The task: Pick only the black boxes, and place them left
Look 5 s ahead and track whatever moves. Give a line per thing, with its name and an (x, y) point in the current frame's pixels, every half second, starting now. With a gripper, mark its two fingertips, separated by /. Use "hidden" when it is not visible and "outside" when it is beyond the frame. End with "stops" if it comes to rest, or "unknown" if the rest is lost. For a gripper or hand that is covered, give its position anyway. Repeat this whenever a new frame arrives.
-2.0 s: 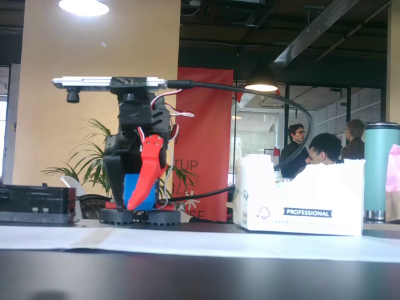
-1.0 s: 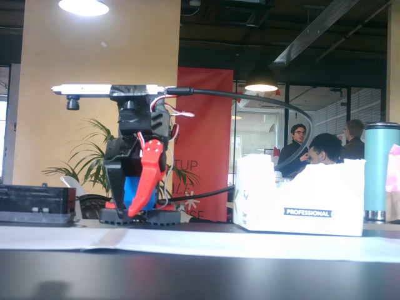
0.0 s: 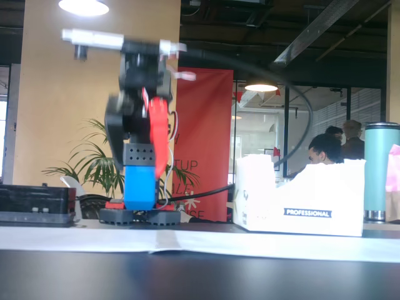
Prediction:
black and white box: hidden hidden hidden (8, 200) (33, 200) (80, 186) (171, 115) (271, 75) (299, 102) (308, 197) (308, 198)
green cube: hidden hidden hidden hidden (32, 227) (58, 228) (92, 229) (129, 231) (161, 231) (191, 232) (214, 234)
yellow cube: hidden hidden hidden hidden hidden hidden hidden (4, 217) (25, 218) (49, 219) (68, 219)
gripper: (125, 180)/(156, 181) (115, 54)/(188, 60) (28, 67)/(119, 104) outside/(88, 146) outside/(87, 200) (51, 235)/(84, 239) (166, 139)/(197, 137) (274, 106)/(296, 93) (293, 132)/(316, 123) (295, 159)/(337, 158) (298, 124)/(344, 114)

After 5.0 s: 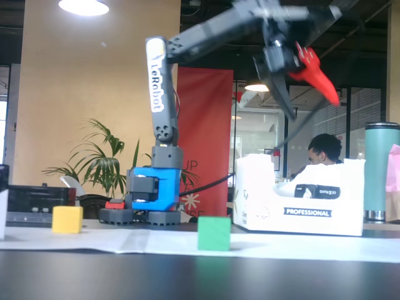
black and white box: (1, 202) (10, 202) (30, 203) (57, 204) (87, 205) (115, 205) (168, 196) (223, 174) (278, 151) (313, 153) (312, 182)
black and white box: hidden hidden hidden hidden hidden hidden hidden hidden hidden (33, 199) (52, 200)
green cube: (214, 234) (240, 234) (269, 236) (294, 236) (323, 237) (347, 238) (370, 239) hidden hidden hidden hidden
yellow cube: (68, 219) (89, 220) (112, 221) (135, 222) (159, 222) (179, 223) (203, 224) (225, 225) (247, 225) (267, 226) (288, 227)
orange cube: hidden hidden hidden (4, 216) (15, 216) (34, 217) (58, 218) (81, 219) (104, 220) (125, 220) (145, 221)
gripper: (298, 124)/(344, 114) (219, 67)/(279, 68) (130, 52)/(216, 80) (98, 57)/(197, 99) (75, 119)/(182, 159) (75, 234)/(158, 249) (158, 207)/(191, 208) (289, 124)/(318, 118) (315, 131)/(339, 123) (303, 177)/(328, 176) (288, 157)/(353, 157)

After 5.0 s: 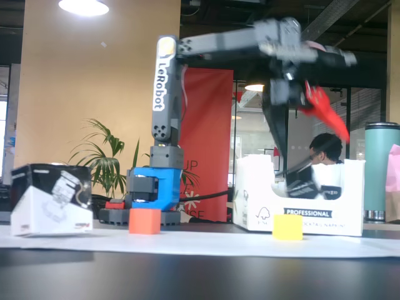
black and white box: (52, 200) (79, 201) (107, 202) (125, 203) (143, 204) (196, 145) (230, 84) (226, 41) (240, 56) (276, 99) (306, 141)
yellow cube: (288, 227) (310, 227) (334, 229) (349, 230) (366, 231) (387, 231) (397, 231) hidden hidden hidden hidden
orange cube: (145, 221) (168, 222) (192, 223) (207, 224) (224, 224) (247, 225) (267, 226) (290, 227) (315, 228) (338, 229) (358, 230)
gripper: (288, 157)/(353, 157) (213, 83)/(298, 48) (117, 134)/(175, 126) (108, 187)/(176, 195) (125, 235)/(162, 239) (183, 193)/(214, 192) (222, 108)/(250, 105) (227, 53)/(250, 48) (250, 64)/(265, 55) (269, 125)/(288, 119) (297, 153)/(319, 152)

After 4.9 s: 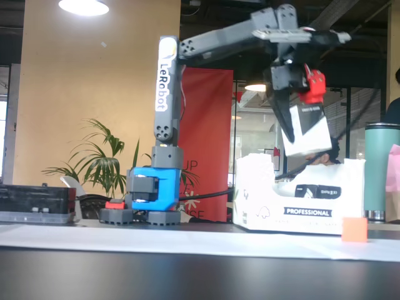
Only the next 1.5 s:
black and white box: (306, 129) (306, 186) stops
orange cube: (354, 229) (371, 230) (376, 230) (376, 230)
gripper: (297, 150)/(317, 148) (298, 152)/(348, 150) (275, 80)/(298, 71) (183, 31)/(183, 31)

